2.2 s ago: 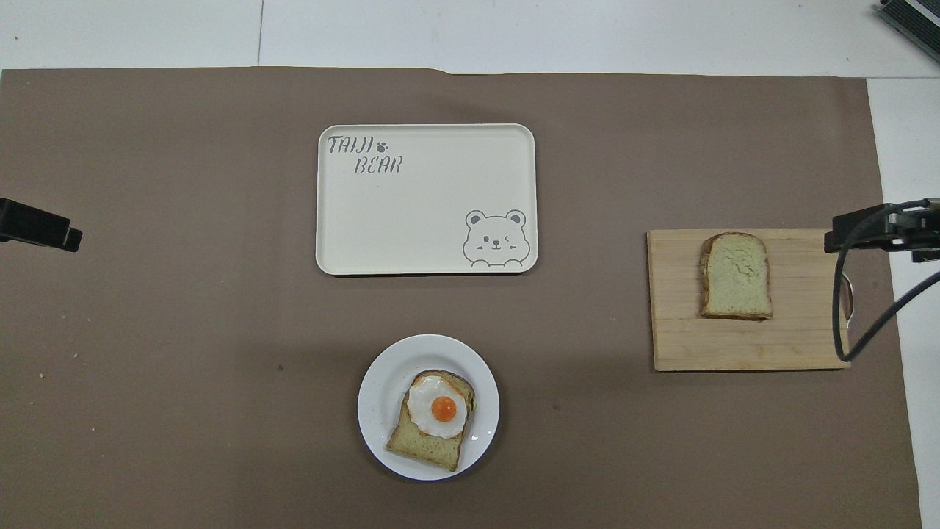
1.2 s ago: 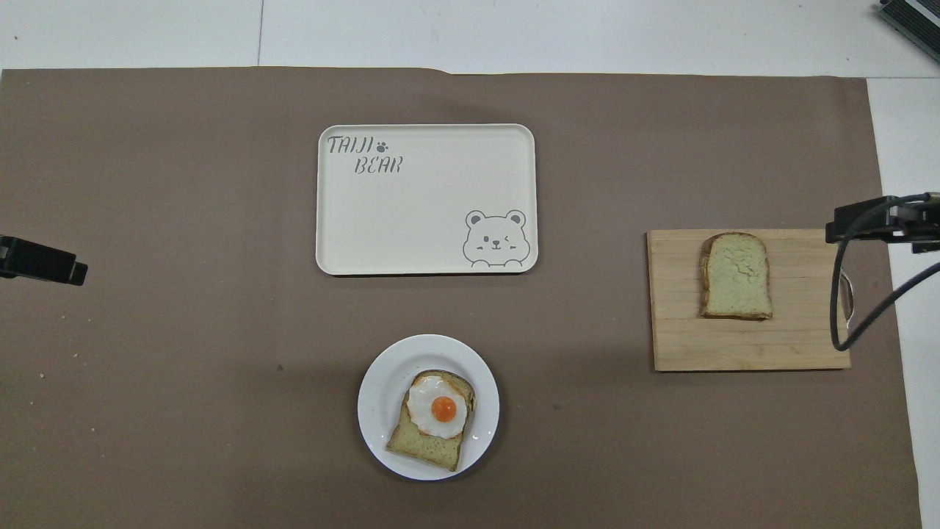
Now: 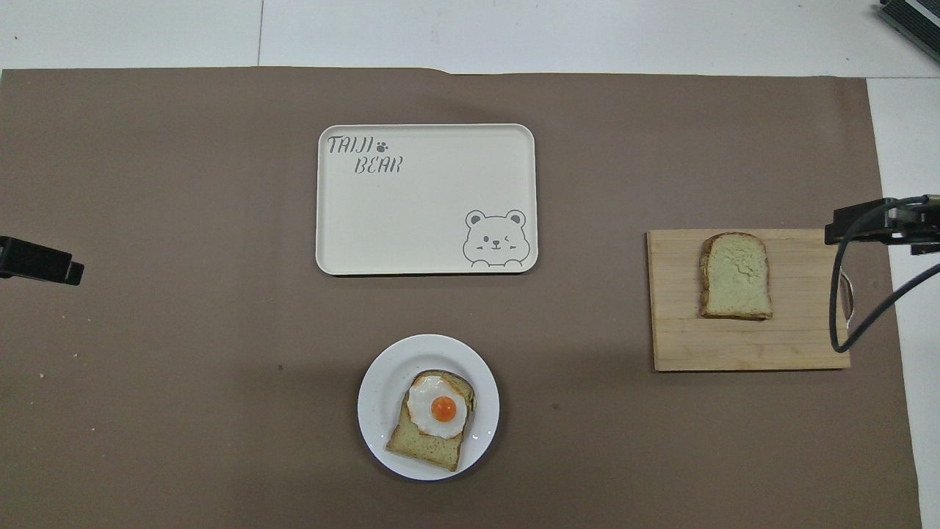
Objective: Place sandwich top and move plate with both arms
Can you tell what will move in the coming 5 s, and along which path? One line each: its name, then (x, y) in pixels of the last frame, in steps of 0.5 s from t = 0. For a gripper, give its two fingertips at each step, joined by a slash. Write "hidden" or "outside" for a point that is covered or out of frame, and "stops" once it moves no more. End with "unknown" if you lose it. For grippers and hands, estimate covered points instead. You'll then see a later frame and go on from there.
robot's right gripper: (915, 244)/(832, 235) (916, 244)/(833, 234) (916, 244)/(833, 235) (920, 246)/(837, 236) (921, 249)/(838, 240) (925, 239)/(845, 234) (886, 212)/(816, 216) (844, 212)/(785, 219) (819, 232)/(766, 236) (802, 245)/(751, 250) (787, 260)/(738, 264)

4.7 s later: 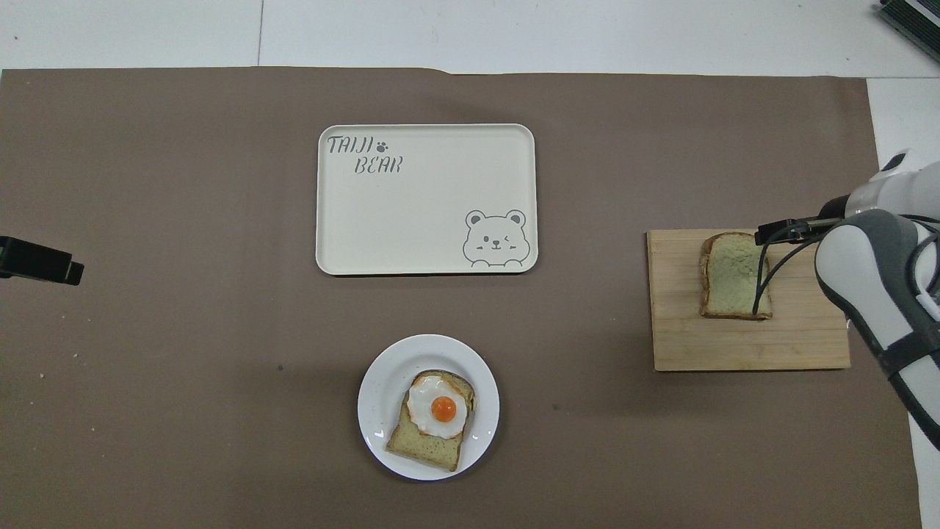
plain bread slice: (736, 275) (736, 275) (736, 275) (736, 275) (738, 272) (740, 273) (729, 278) (679, 308) (630, 327) (575, 334) (480, 343)
robot's right gripper: (797, 250)/(747, 255) (785, 263)/(737, 266) (766, 266)/(740, 267) (761, 265)/(756, 265) (764, 259)/(762, 259) (770, 255)/(768, 255) (738, 271)/(736, 272) (710, 283)/(709, 283) (656, 304)/(655, 304) (583, 315)/(582, 315) (505, 327)/(503, 327)

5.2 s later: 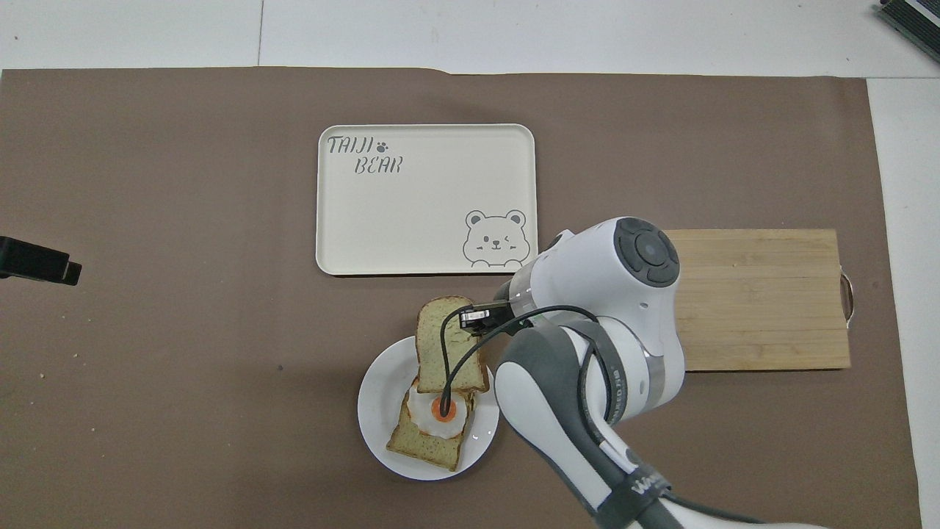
plain bread slice: (449, 345) (410, 374) (408, 398) (424, 391) (429, 391) stops
robot's left gripper: (69, 273)/outside (69, 273)/outside (75, 275)/outside (79, 276)/outside (85, 276)/(3, 264) (91, 277)/(9, 264) (105, 274)/(28, 262) (201, 287)/(147, 279) (285, 333)/(249, 326) (316, 364)/(291, 354) (335, 389)/(317, 379)
robot's right gripper: (483, 330)/(481, 330) (432, 363)/(430, 363) (431, 386)/(428, 386) (454, 381)/(452, 381) (476, 370)/(454, 369) (547, 333)/(491, 333) (647, 299)/(587, 294) (754, 277)/(691, 263) (838, 254)/(764, 248) (866, 250)/(787, 245) (922, 239)/(835, 231)

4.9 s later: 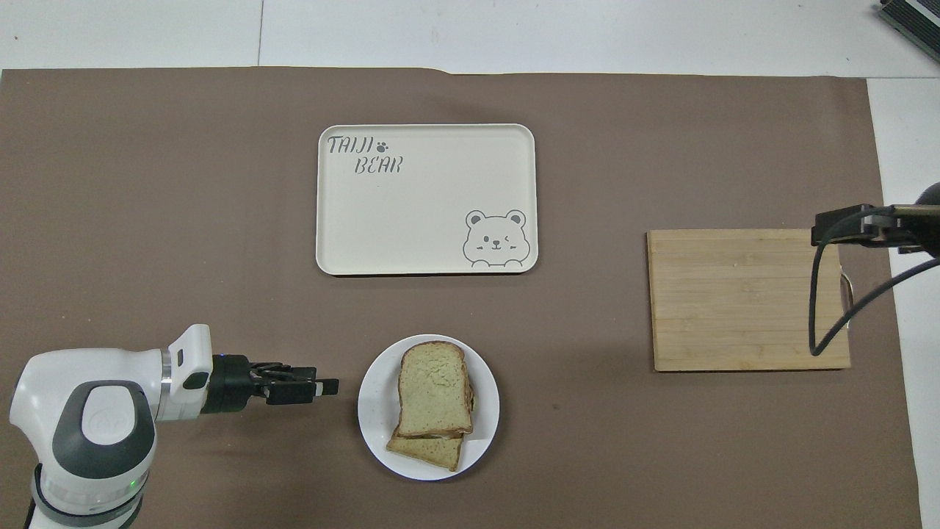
plain bread slice: (435, 389) (435, 389) (435, 389) (440, 392) (439, 376) (398, 289) (378, 231) (393, 159) (418, 171) stops
round white plate: (427, 407) (427, 407) (427, 407) (434, 410) (431, 393) (391, 306) (372, 249) (386, 178) (411, 190) stops
toast with fried egg: (432, 419) (432, 419) (432, 419) (439, 421) (434, 405) (396, 318) (378, 261) (391, 190) (414, 200) stops
robot's left gripper: (334, 382)/(312, 371) (359, 394)/(341, 387) (375, 400)/(361, 396) (386, 411)/(382, 410) (385, 400)/(383, 400) (341, 319)/(340, 319) (302, 214)/(301, 214) (331, 183)/(330, 184) (358, 190)/(357, 191) (359, 186)/(340, 199) (301, 141)/(258, 155)
robot's right gripper: (896, 245)/(813, 238) outside/(851, 229) (910, 252)/(825, 247) (903, 265)/(818, 260) (903, 264)/(818, 260) (903, 264)/(818, 259) (894, 256)/(811, 252) stops

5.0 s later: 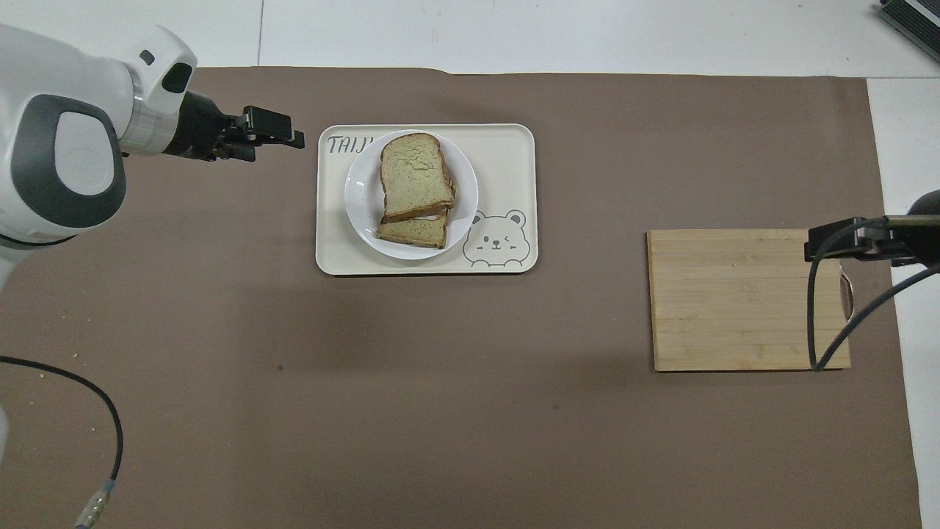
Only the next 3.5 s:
robot's left gripper: (298, 141)/(254, 154) (196, 163)/(127, 161) (130, 187)/(51, 185) (93, 228)/(4, 224) (93, 245)/(4, 241) (90, 252)/(1, 248) (80, 252)/outside (80, 252)/outside

